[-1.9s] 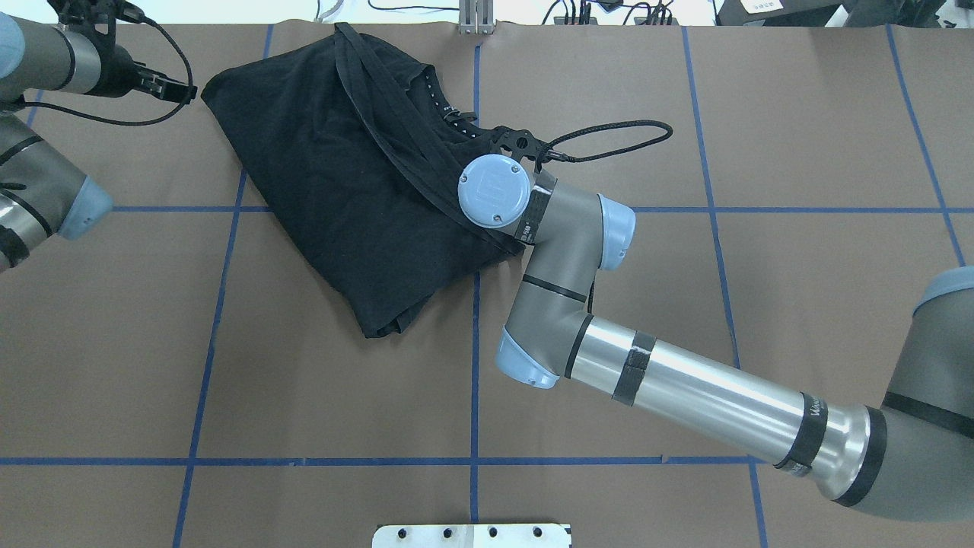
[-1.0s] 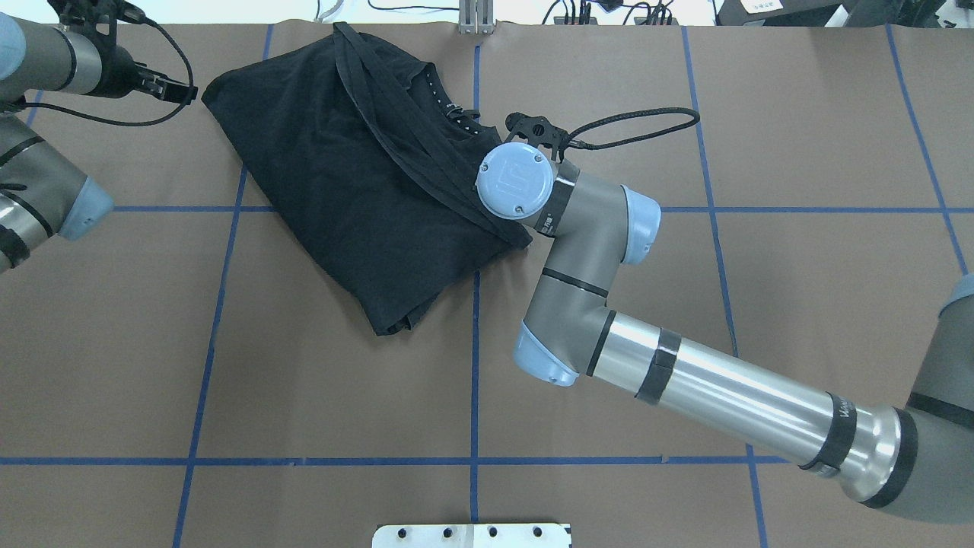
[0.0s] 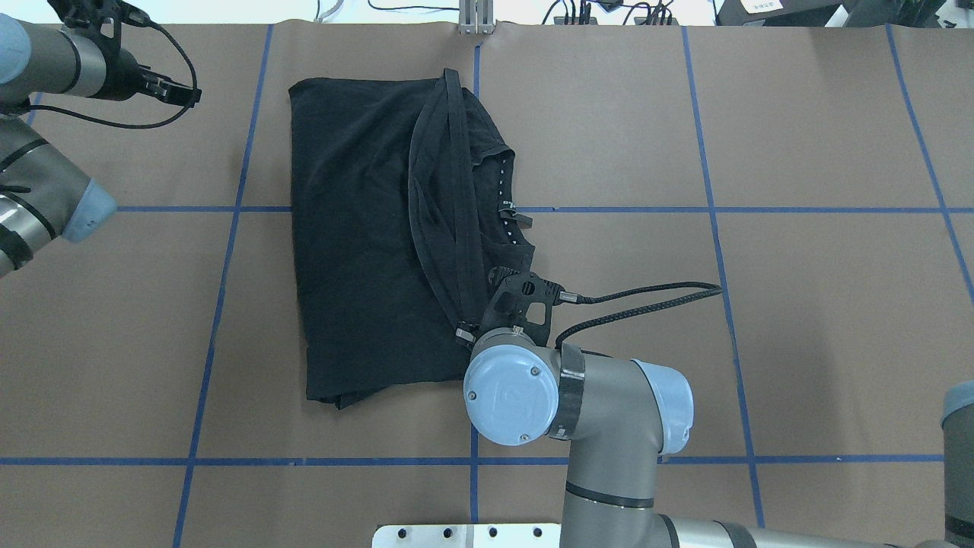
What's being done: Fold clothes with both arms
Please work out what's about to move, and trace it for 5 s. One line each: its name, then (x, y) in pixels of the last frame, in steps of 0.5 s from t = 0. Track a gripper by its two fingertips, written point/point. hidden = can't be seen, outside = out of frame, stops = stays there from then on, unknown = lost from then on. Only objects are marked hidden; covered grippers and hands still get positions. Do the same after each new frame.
black shirt: (402, 237) (410, 249) (411, 250) (411, 250) (411, 250) (411, 250) (411, 250) (411, 250) (411, 250) (414, 250) (428, 250)
robot's right gripper: (500, 339)/(500, 339) (506, 344)/(508, 345) (485, 273)/(525, 280) (420, 215)/(478, 226) (410, 217)/(460, 219) (416, 226)/(448, 227) (414, 230)/(439, 230) (427, 232)/(427, 232) (428, 229)/(428, 229) (501, 223)/(501, 223) (553, 231)/(553, 231)

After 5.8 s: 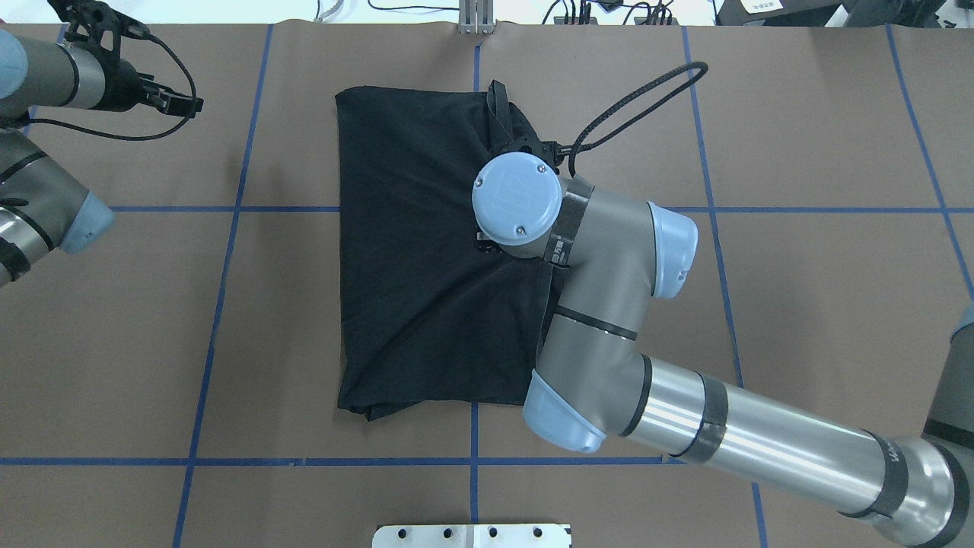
robot's right gripper: (505, 262)/(559, 262) (500, 332)/(556, 335) (515, 356)/(545, 357) (536, 359)/(543, 360) (567, 363)/(567, 363) (580, 373)/(580, 373) (547, 316)/(598, 316) (505, 206)/(564, 206) (481, 136)/(536, 136) (478, 120)/(526, 119) (490, 123)/(521, 123)

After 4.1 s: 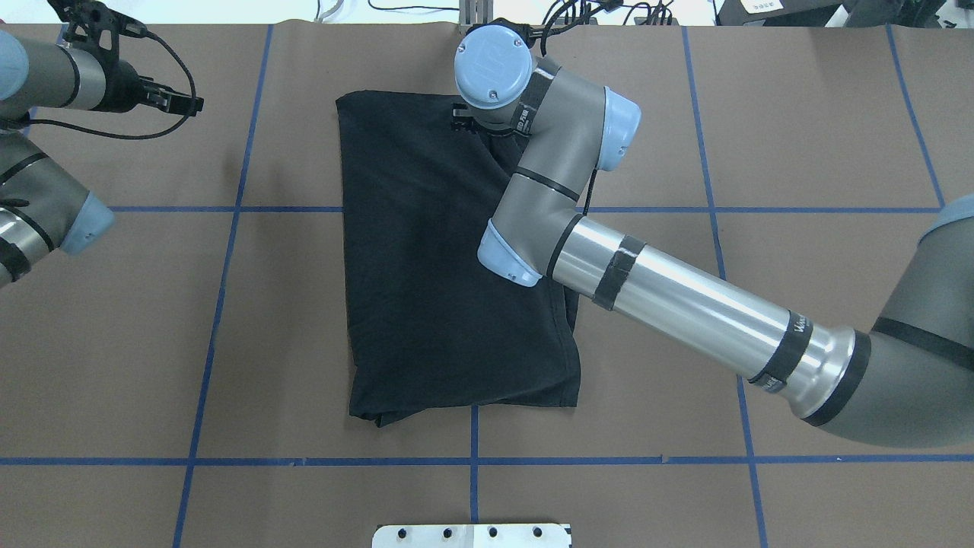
robot's left gripper: (152, 81)/(199, 101) (149, 84)/(196, 104) (145, 87)/(192, 107) (144, 88)/(191, 107) (141, 92)/(188, 111) (143, 91)/(190, 109) (146, 87)/(194, 104) (190, 110)/(234, 119) (251, 217)/(292, 221) (303, 335)/(351, 334) (319, 370)/(365, 365)
robot's right gripper: (477, 128)/(531, 128) (482, 120)/(525, 120) (487, 122)/(518, 122) (494, 118)/(494, 118) (508, 118)/(508, 118) (547, 128)/(547, 128) (532, 121)/(562, 120) (545, 135)/(599, 134) (601, 205)/(658, 202) (613, 256)/(673, 254) (610, 262)/(669, 259)

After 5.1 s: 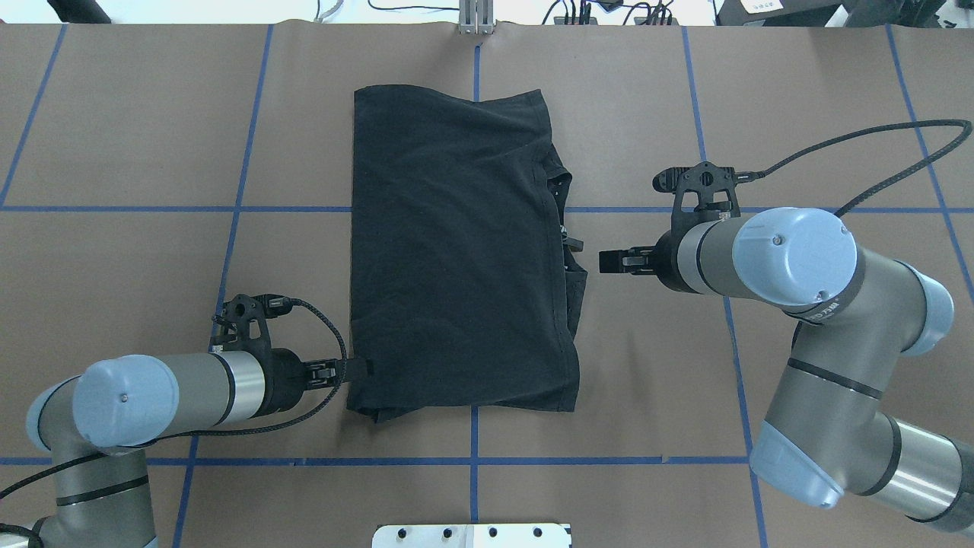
robot's left gripper: (322, 370)/(367, 366) (339, 389)/(379, 384) (351, 406)/(381, 402) (363, 406)/(372, 405) stops
robot's right gripper: (610, 262)/(669, 259) (609, 261)/(668, 259) (608, 262)/(668, 260) (604, 265)/(663, 263) (570, 294)/(628, 303) (531, 317)/(582, 332) (532, 319)/(579, 332) (539, 321)/(581, 332) (543, 323)/(580, 333) (552, 326)/(561, 328) (554, 326)/(559, 328)

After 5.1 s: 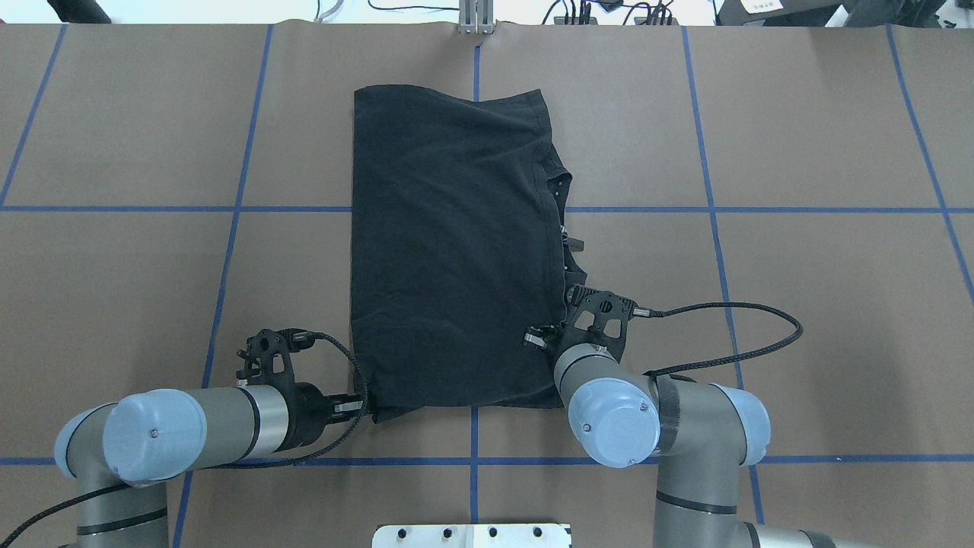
black shirt: (461, 253) (467, 267) (474, 282) (476, 268) (477, 246) (478, 225) (477, 215) (476, 207) (475, 201) stops
robot's left gripper: (369, 402)/(371, 402) (372, 402)/(373, 402) (377, 404)/(379, 404) (377, 409)/(378, 409) (387, 345)/(388, 345) (371, 243)/(373, 242) (367, 166)/(368, 166) (377, 141)/(378, 141) (394, 129)/(395, 129) (382, 131)/(384, 131) (354, 113)/(388, 113)
robot's right gripper: (554, 326)/(558, 327) (555, 325)/(557, 326) (562, 354)/(564, 354) (559, 357)/(561, 357) (563, 313)/(565, 313) (569, 272)/(571, 273) (567, 228)/(569, 229) (557, 200)/(559, 200) (557, 194)/(559, 194) (563, 180)/(570, 182) (541, 139)/(591, 153)

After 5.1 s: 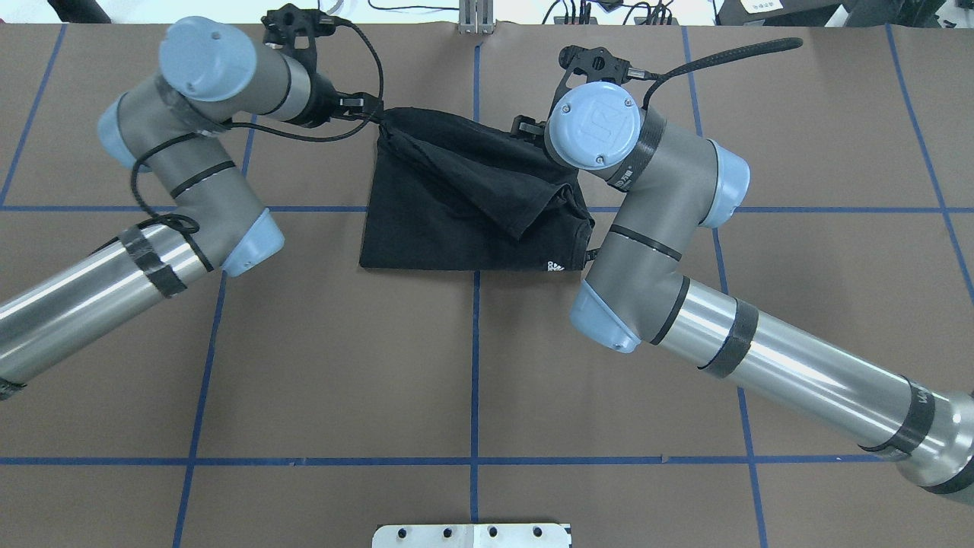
robot's left gripper: (342, 112)/(381, 114) (286, 123)/(336, 131) (282, 124)/(332, 132) (281, 125)/(331, 133) (277, 129)/(327, 136) (275, 131)/(325, 138) (273, 131)/(324, 138) (273, 131)/(324, 138) (272, 131)/(323, 138) (241, 140)/(295, 153) (129, 141)/(188, 168)
robot's right gripper: (534, 138)/(587, 153) (493, 180)/(549, 182) (499, 218)/(543, 187) (514, 229)/(542, 194) (532, 194)/(535, 190) (554, 148)/(555, 147) (534, 128)/(538, 124) (542, 122)/(574, 86) (542, 101)/(584, 64) (573, 111)/(621, 80) (654, 133)/(707, 105)

